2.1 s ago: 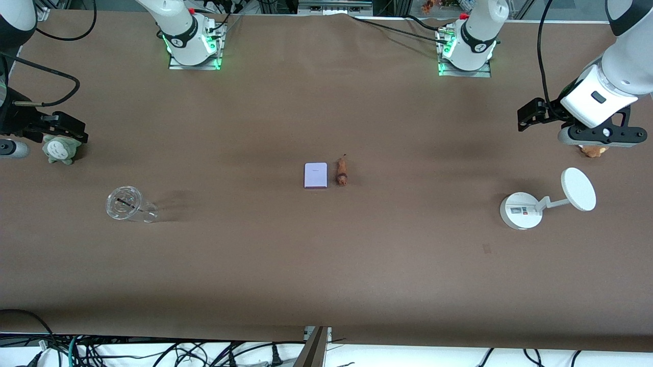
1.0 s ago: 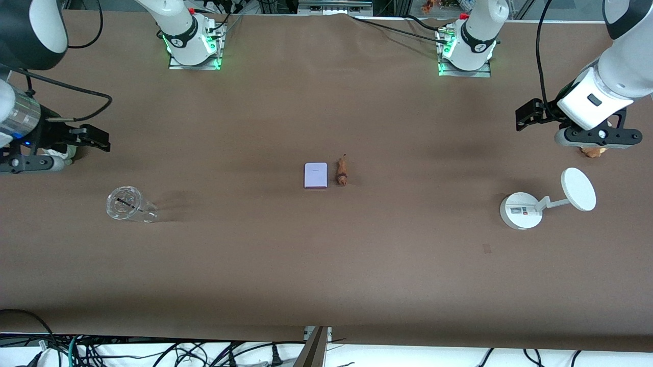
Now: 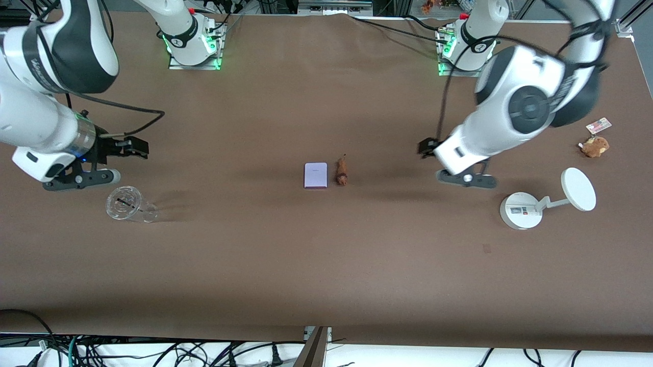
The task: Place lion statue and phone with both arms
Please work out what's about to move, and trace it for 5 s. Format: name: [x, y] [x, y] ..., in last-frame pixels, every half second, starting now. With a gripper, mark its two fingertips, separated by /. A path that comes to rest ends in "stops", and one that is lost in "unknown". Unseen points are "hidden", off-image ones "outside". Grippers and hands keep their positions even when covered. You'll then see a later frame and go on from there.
brown lion statue: [342, 171] [342, 171] hidden hidden hidden hidden hidden [483, 202] stops
lavender folded phone: [316, 174] [316, 174] [316, 174] [316, 174] [316, 174] [316, 174] [316, 174] [316, 174] [316, 174] [310, 181] [285, 196]
robot's left gripper: [424, 155]/[457, 160] [352, 167]/[380, 168] [331, 171]/[358, 173] [332, 172]/[352, 174] [354, 175]/[364, 176] [426, 190]/[437, 191] [483, 203]/[494, 203] [477, 204]/[487, 205] [474, 203]/[496, 205] [482, 196]/[513, 198] [505, 174]/[542, 178]
robot's right gripper: [107, 161]/[144, 156] [129, 182]/[164, 179] [157, 191]/[189, 188] [171, 196]/[202, 193] [182, 197]/[212, 194] [228, 194]/[257, 193] [279, 183]/[306, 183] [299, 173]/[325, 173] [303, 173]/[329, 172] [305, 174]/[327, 174] [279, 195]/[302, 196]

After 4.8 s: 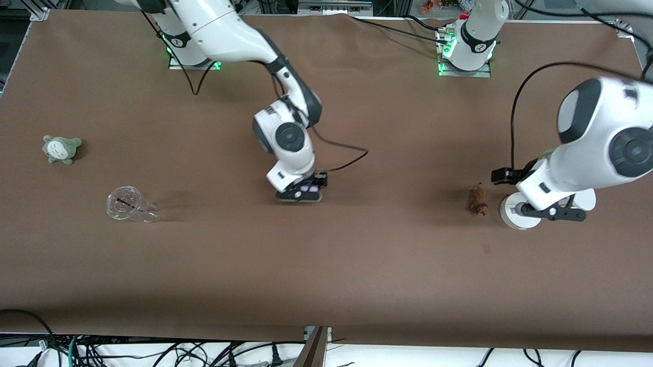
lavender folded phone: [304, 188] [244, 213] [213, 220] [202, 216] [193, 212] stops
robot's left gripper: [496, 181]/[531, 184] [528, 161]/[570, 164] [549, 148]/[594, 147] [542, 132]/[584, 131] [539, 129]/[581, 129] [534, 128]/[576, 128] [534, 127]/[576, 127] stops
robot's right gripper: [296, 186]/[318, 187] [229, 213]/[253, 215] [191, 217]/[215, 219] [187, 212]/[210, 213] [181, 210]/[204, 211] [180, 208]/[203, 210] [169, 213]/[197, 215] [146, 217]/[178, 218] [95, 203]/[132, 202] [76, 161]/[114, 160] [51, 123]/[90, 123]

